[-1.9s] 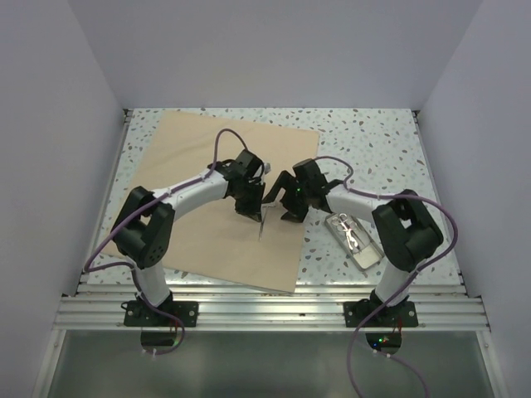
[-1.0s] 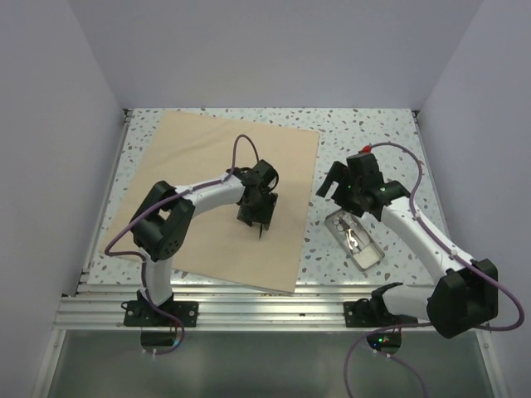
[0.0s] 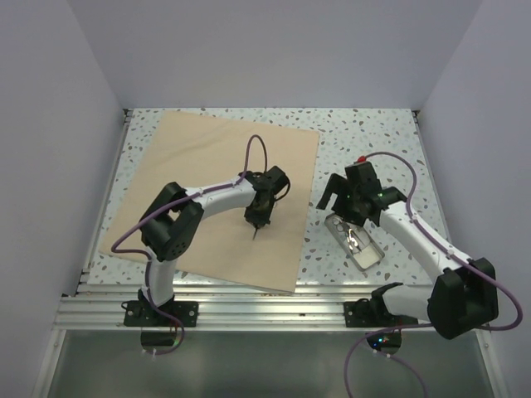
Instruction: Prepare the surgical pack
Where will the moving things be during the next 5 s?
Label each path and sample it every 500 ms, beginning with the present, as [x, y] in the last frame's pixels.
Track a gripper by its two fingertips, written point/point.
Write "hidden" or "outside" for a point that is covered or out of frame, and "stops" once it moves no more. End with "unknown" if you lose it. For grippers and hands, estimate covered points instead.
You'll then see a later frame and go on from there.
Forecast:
steel ring-handled forceps: [261, 216] [261, 213] [265, 216] [269, 216] [292, 202] [342, 214] [347, 222] [350, 229] [354, 234] stops
robot's left gripper: [257, 226]/[259, 226] [257, 223]/[258, 223] [262, 225]/[263, 225] [265, 224]/[266, 225] [237, 204]/[259, 205] [228, 206]/[250, 207] [225, 203]/[246, 204] [222, 204]/[243, 205] stops
robot's right gripper: [318, 207]/[343, 218] [297, 203]/[317, 217] [268, 207]/[284, 222] [260, 213]/[267, 219] [283, 200]/[283, 201] [349, 213]/[349, 213] [355, 213]/[355, 213] [352, 220]/[356, 218] [349, 222]/[357, 218] [354, 217]/[363, 214] [353, 223]/[360, 221]

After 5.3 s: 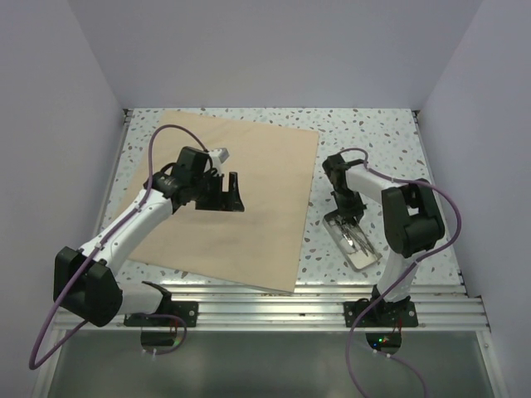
steel ring-handled forceps: [356, 236] [348, 234] [334, 224] [311, 215] [262, 208] [233, 205] [228, 203] [228, 202] [228, 201] [239, 202] [253, 203]
metal instrument tray: [351, 240] [343, 236] [329, 226] [306, 216] [258, 206] [230, 203] [225, 201] [226, 201] [226, 201] [236, 201] [251, 201]
beige wrapping cloth: [220, 198] [220, 198] [220, 198] [220, 198] [220, 198] [220, 198] [220, 198] [220, 198] [220, 198] [234, 198] [254, 199]
robot's left gripper: [221, 208]/[243, 208] [221, 208]/[243, 209] [215, 207]/[239, 207] [208, 198]/[234, 198] [194, 186]/[223, 187] [192, 189]/[221, 188] [190, 193]/[220, 191] [187, 196]/[208, 193] [180, 214]/[180, 214] [186, 221]/[186, 221] [208, 206]/[208, 206]
robot's right gripper: [354, 223]/[357, 222] [354, 221]/[355, 220] [341, 214]/[342, 214] [323, 206]/[323, 206] [267, 207]/[267, 207] [248, 203]/[248, 203] [243, 203]/[245, 206] [236, 187]/[251, 196] [274, 147]/[274, 147] [283, 168]/[283, 168] [316, 186]/[316, 186]

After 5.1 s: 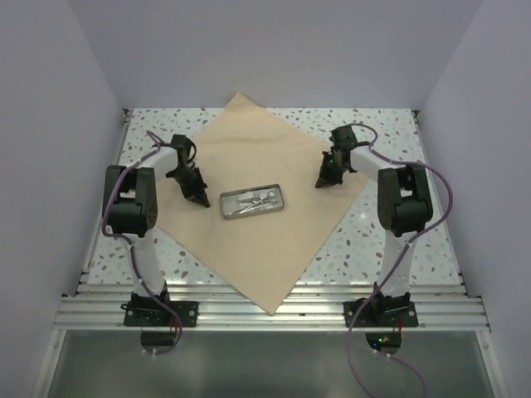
robot's left gripper: [209, 206]/[209, 205] [205, 206]/[216, 203] [214, 205]/[226, 202] [220, 206]/[227, 204] [224, 208]/[227, 207] [222, 205]/[224, 204] [220, 208]/[222, 208] [218, 206]/[220, 206] [219, 201]/[220, 201] [217, 202]/[223, 200] [217, 201]/[228, 199]
robot's right gripper: [318, 188]/[318, 188] [323, 209]/[336, 211] [287, 200]/[307, 200] [287, 207]/[297, 206] [284, 203]/[288, 203] [281, 200]/[284, 200] [279, 206]/[282, 206] [276, 206]/[279, 206] [276, 206]/[279, 206] [274, 206]/[280, 206] [272, 206]/[289, 206]

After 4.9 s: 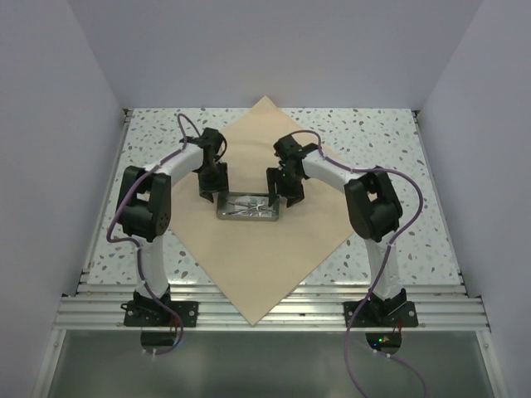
robot's left gripper: [214, 201]/[227, 199] [225, 201]/[230, 200] [224, 202]/[236, 200] [207, 183]/[226, 180] [211, 201]/[214, 200] [231, 223]/[231, 223] [234, 227]/[234, 227] [236, 222]/[236, 222] [236, 220]/[236, 220] [224, 215]/[232, 215] [208, 206]/[208, 206]
robot's right gripper: [270, 205]/[287, 206] [279, 208]/[286, 208] [279, 207]/[290, 208] [285, 193]/[311, 188] [296, 213]/[318, 212] [301, 219]/[316, 219] [291, 233]/[291, 233] [281, 225]/[281, 225] [279, 221]/[279, 221] [283, 228]/[293, 227] [303, 236]/[315, 233]

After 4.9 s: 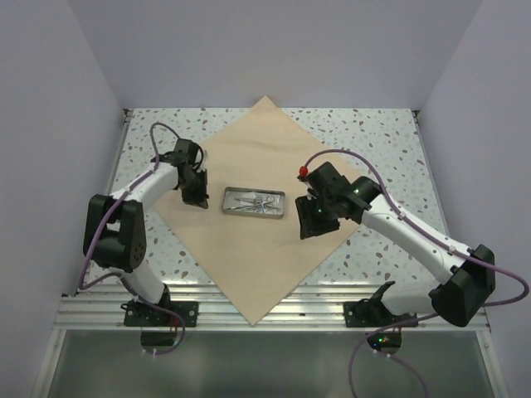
beige wrapping cloth: [261, 204] [261, 204] [261, 204] [261, 204] [261, 204] [261, 204] [261, 202] [261, 196] [262, 182] [262, 178] [262, 177]
robot's left gripper: [207, 206]/[207, 206] [220, 208]/[220, 208] [225, 209]/[225, 209] [205, 194]/[212, 192] [196, 210]/[202, 207] [194, 213]/[200, 211] [194, 215]/[200, 212] [194, 208]/[200, 206] [183, 189]/[190, 187] [184, 194]/[191, 192] [184, 194]/[191, 193]
robot's right gripper: [302, 236]/[314, 233] [308, 241]/[322, 238] [304, 242]/[320, 239] [275, 283]/[294, 266] [255, 325]/[262, 309] [252, 328]/[256, 318] [253, 311]/[254, 311] [258, 232]/[258, 232] [255, 165]/[255, 165] [259, 152]/[259, 152] [259, 152]/[260, 152]

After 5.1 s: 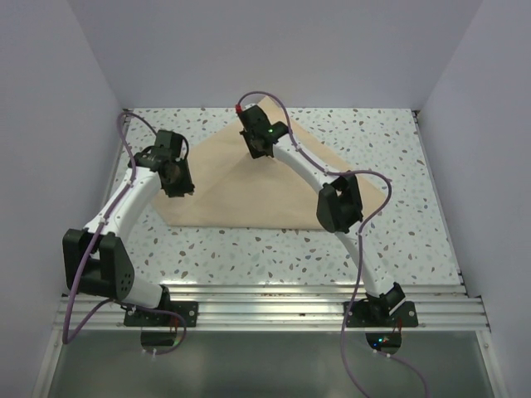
robot's left gripper: [184, 194]/[191, 193] [186, 196]/[193, 194] [187, 196]/[193, 194] [188, 198]/[194, 197] [188, 200]/[190, 199] [182, 212]/[182, 212] [176, 200]/[177, 200] [202, 210]/[202, 210] stops
robot's right gripper: [259, 151]/[260, 151] [261, 152]/[261, 152] [263, 152]/[263, 152] [265, 149]/[265, 149] [266, 155]/[266, 155] [266, 155]/[266, 155] [271, 155]/[287, 153] [302, 170]/[302, 170] [305, 207]/[305, 207] [298, 218]/[298, 218] [307, 221]/[307, 221]

